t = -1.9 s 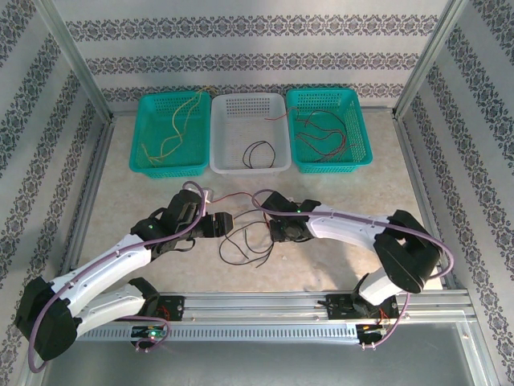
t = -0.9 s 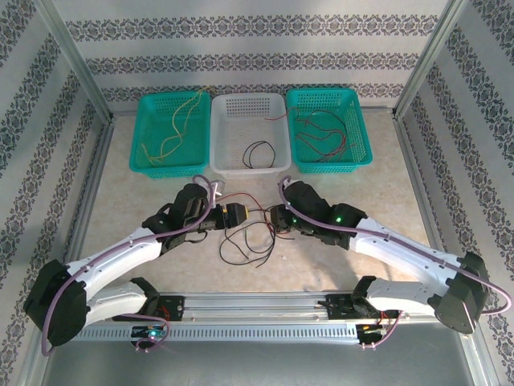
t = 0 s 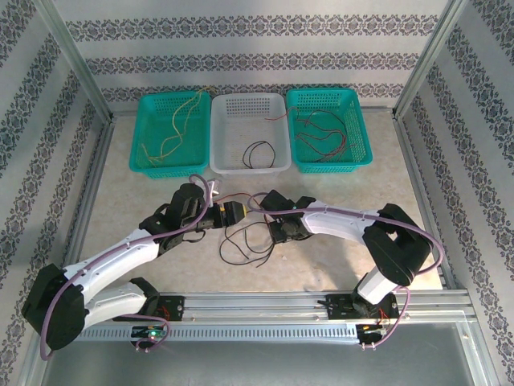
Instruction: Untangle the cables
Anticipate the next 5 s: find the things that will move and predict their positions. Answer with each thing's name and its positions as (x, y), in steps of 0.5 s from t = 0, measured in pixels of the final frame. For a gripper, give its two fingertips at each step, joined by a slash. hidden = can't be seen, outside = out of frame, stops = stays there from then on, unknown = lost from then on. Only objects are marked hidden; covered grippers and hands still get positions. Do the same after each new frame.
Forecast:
red cable: (255, 212) (255, 213) (257, 214) (259, 216) (254, 207) (246, 194) (239, 193) (243, 201) (252, 208) (261, 214) (266, 219)
black cable: (263, 231) (263, 231) (262, 231) (264, 233) (261, 226) (254, 207) (251, 176) (252, 167) (252, 172) (253, 177) (259, 179)
black cable: (244, 241) (244, 241) (244, 241) (245, 241) (243, 241) (238, 240) (233, 240) stops
robot's left gripper: (231, 212)/(245, 210) (229, 213)/(243, 210) (227, 211)/(241, 209) (227, 211)/(240, 208) (230, 210)/(243, 207) (242, 196)/(252, 192) (230, 212)/(240, 206) (219, 223)/(230, 217) (224, 177)/(236, 178) (259, 156)/(267, 166) (264, 152)/(264, 152)
robot's right gripper: (278, 235)/(291, 232) (278, 237)/(288, 235) (278, 243)/(291, 240) (285, 249)/(291, 247) (266, 229)/(266, 229) (239, 189)/(239, 189) (253, 166)/(254, 166) (281, 145)/(281, 145) (270, 149)/(270, 148) (257, 152)/(257, 151) (263, 152)/(270, 148)

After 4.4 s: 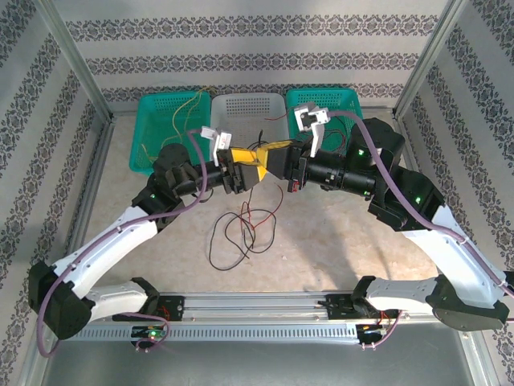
red cable: (260, 213) (265, 218) (260, 211) (260, 209) (255, 202) (254, 200) (260, 219) (300, 216) (310, 216) (315, 194) (317, 146)
black cable: (252, 177) (258, 178) (243, 156) (238, 144) (235, 133) (235, 132) (225, 117) (241, 111) (246, 133) (249, 147) (249, 147)
robot's left gripper: (256, 155)/(266, 167) (264, 154)/(264, 154) (250, 132)/(250, 132) (247, 124)/(247, 124) (244, 112)/(244, 112) (245, 111)/(245, 111) (232, 86)/(232, 86) (244, 79)/(244, 79) (243, 114)/(255, 111) (237, 122)/(253, 122) (228, 190)/(241, 194)
robot's right gripper: (258, 152)/(258, 152) (258, 152)/(259, 151) (287, 173)/(300, 178) (250, 214)/(263, 217) (245, 205)/(259, 203) (241, 198)/(251, 196) (253, 209)/(253, 209) (290, 212)/(290, 212) (304, 213)/(305, 213) (307, 196)/(308, 195) (325, 112)/(325, 112)

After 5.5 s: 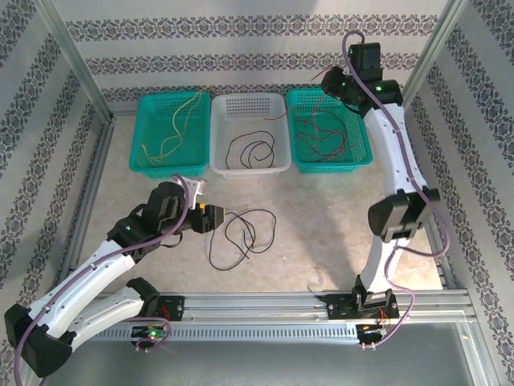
red cable: (320, 105) (304, 117) stops
black cable: (231, 241) (231, 241) (231, 241) (231, 241) (231, 241) (230, 239) (232, 212) (236, 170) (241, 163) (246, 156) (251, 150)
robot's left gripper: (208, 207)/(223, 211) (210, 221)/(225, 223) (214, 226)/(227, 227) (203, 233)/(213, 233) (203, 245)/(213, 246) (206, 244)/(206, 244) (217, 206)/(217, 206) (213, 167)/(213, 167) (224, 105)/(224, 105) (236, 97)/(246, 97) (217, 124)/(232, 123)
robot's right gripper: (328, 82)/(334, 85) (298, 137)/(312, 140) (275, 215)/(288, 215) (260, 232)/(271, 232) (251, 231)/(261, 231) (249, 226)/(259, 227) (248, 222)/(259, 223) (257, 221)/(268, 223) (270, 223)/(280, 226) (278, 224)/(288, 227) (275, 227)/(286, 229)

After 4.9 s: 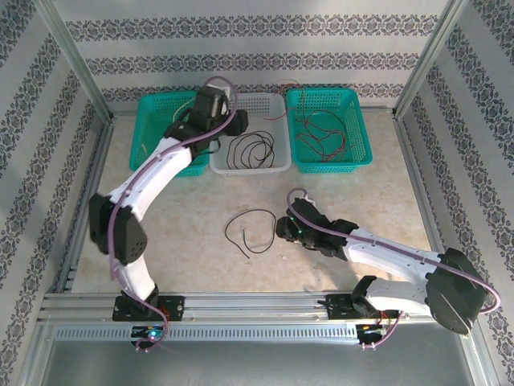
black cable: (251, 232) (251, 232) (251, 232) (251, 232) (251, 227) (252, 215) (252, 203) (253, 196) (254, 189) (244, 176) (241, 172)
robot's left gripper: (226, 117)/(242, 117) (186, 176)/(201, 176) (190, 203)/(204, 202) (193, 203)/(206, 202) (194, 203)/(207, 201) (201, 197)/(213, 196) (220, 183)/(228, 187) (253, 181)/(258, 193) (259, 178)/(260, 180) (254, 157)/(254, 157) (241, 139)/(241, 139)
robot's right gripper: (280, 226)/(290, 229) (248, 230)/(258, 230) (246, 239)/(255, 237) (247, 247)/(257, 243) (252, 246)/(252, 246) (249, 213)/(250, 213) (248, 175)/(249, 175) (240, 158)/(240, 158) (240, 154)/(241, 154) (249, 164)/(263, 162) (257, 192)/(272, 190)

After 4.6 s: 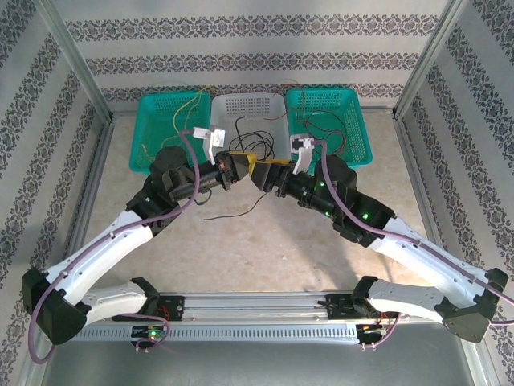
black cable: (241, 173) (241, 172) (240, 171) (239, 163) (234, 167) (230, 173) (240, 156) (250, 138) (252, 116) (246, 117) (245, 143)
robot's left gripper: (256, 156)/(256, 156) (241, 138)/(241, 138) (243, 137)/(243, 137) (239, 134)/(239, 134) (236, 134)/(236, 134) (227, 137)/(231, 134) (204, 168)/(215, 165) (197, 191)/(211, 189) (193, 189)/(209, 186) (190, 187)/(206, 185) (161, 181)/(187, 177)
robot's right gripper: (250, 166)/(265, 164) (260, 192)/(275, 189) (249, 181)/(265, 177) (250, 180)/(266, 175) (251, 175)/(257, 173) (254, 176)/(254, 176) (261, 146)/(261, 146) (267, 125)/(268, 125) (273, 99)/(273, 99) (254, 91)/(266, 93) (282, 134)/(300, 135)

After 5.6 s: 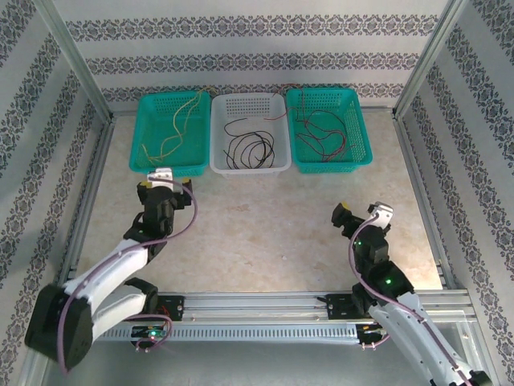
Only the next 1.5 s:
robot's right gripper: (344, 204)/(371, 214) (361, 196)/(390, 206) (337, 183)/(365, 186) (337, 175)/(365, 178)

